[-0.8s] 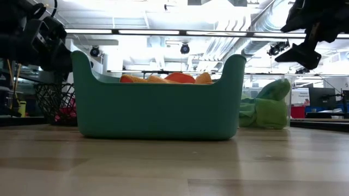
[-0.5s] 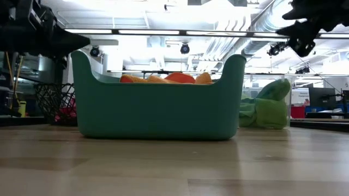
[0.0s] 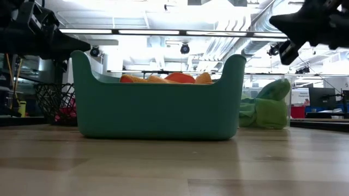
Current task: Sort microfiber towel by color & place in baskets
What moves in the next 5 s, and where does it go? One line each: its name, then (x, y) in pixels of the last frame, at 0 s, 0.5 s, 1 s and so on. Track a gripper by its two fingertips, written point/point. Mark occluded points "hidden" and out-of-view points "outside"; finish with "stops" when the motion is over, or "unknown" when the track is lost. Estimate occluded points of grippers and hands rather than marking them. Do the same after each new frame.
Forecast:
robot's right gripper: (270, 19)/(270, 20) (269, 67)/(269, 67) (274, 77)/(274, 77) (278, 67)/(278, 67) (278, 46)/(278, 46) stops

